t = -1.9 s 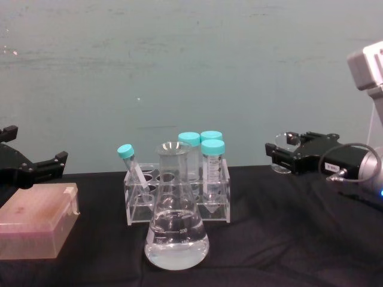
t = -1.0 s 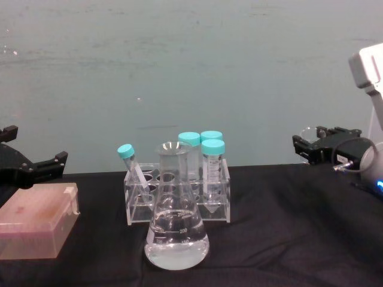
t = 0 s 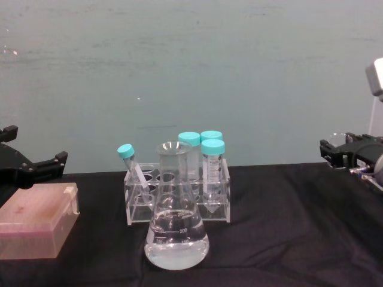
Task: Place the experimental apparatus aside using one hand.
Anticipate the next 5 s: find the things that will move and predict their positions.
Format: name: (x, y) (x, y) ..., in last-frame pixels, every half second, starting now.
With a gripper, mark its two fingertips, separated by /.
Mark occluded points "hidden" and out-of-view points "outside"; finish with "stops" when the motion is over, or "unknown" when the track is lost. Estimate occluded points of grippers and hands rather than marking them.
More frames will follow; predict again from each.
small glass beaker: (339, 151) (346, 154) (349, 161) (350, 166) (350, 168) (350, 169) (348, 173) (348, 176) stops
robot's right gripper: (325, 143)/(346, 137) (333, 146)/(355, 140) (335, 153)/(356, 147) (337, 159)/(359, 153) (335, 161)/(356, 156) (336, 161)/(357, 156) (336, 161)/(357, 156) (331, 162)/(363, 154) (327, 164)/(367, 153) (320, 150)/(361, 138) (307, 138)/(346, 121)

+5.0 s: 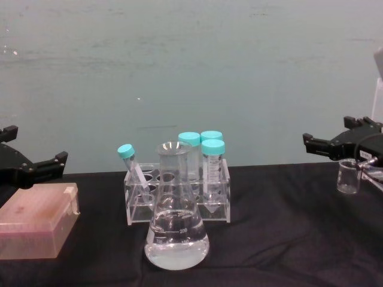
robot's right gripper: (307, 138)/(346, 121) (287, 138)/(324, 118) (268, 145)/(300, 123) (245, 163)/(273, 138) (225, 171)/(252, 142) (214, 173)/(239, 143) (203, 177)/(226, 149) (193, 179)/(215, 151) (182, 179)/(203, 150) (174, 180)/(195, 151) (168, 180)/(190, 151)

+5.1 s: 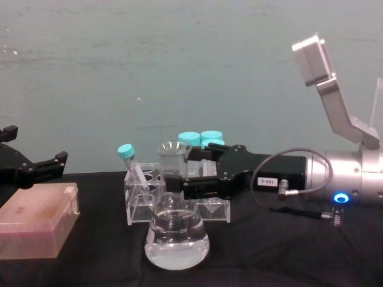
conical glass flask with clear liquid: (176, 210) (176, 210) (176, 210) (176, 210) (176, 210) (176, 210) (177, 210) (182, 206) (197, 194) (225, 189) (258, 176)
robot's right gripper: (167, 180)/(188, 151) (160, 182)/(181, 153) (154, 182)/(175, 153) (153, 184)/(174, 155) (153, 184)/(174, 155) (156, 178)/(169, 160) (158, 175)/(168, 162) (163, 171)/(173, 158) (179, 157)/(190, 145) (213, 153)/(223, 142) (244, 140)/(256, 131)

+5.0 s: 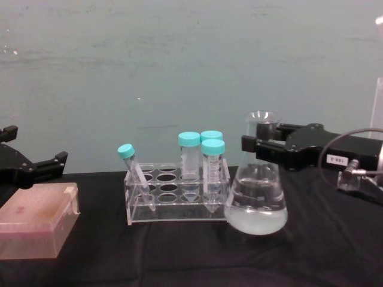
conical glass flask with clear liquid: (258, 176) (291, 176) (323, 170) (343, 168) (358, 167) (365, 170) (368, 173) (370, 174) stops
robot's right gripper: (244, 140)/(256, 131) (278, 140)/(292, 131) (311, 135)/(327, 127) (329, 133)/(347, 125) (349, 131)/(369, 125) (353, 134)/(374, 128) (357, 138)/(377, 132) (359, 138)/(380, 132) (359, 139)/(379, 134) stops

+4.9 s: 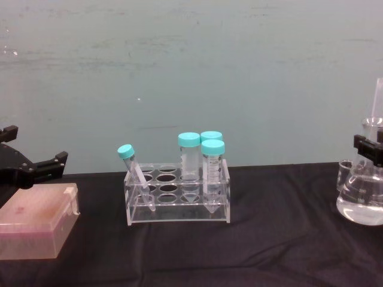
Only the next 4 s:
robot's right gripper: (359, 140)/(379, 136) (358, 140)/(379, 135) (349, 142)/outside (347, 143)/outside (348, 134)/outside (353, 105)/outside (365, 96)/outside outside (382, 181)/outside

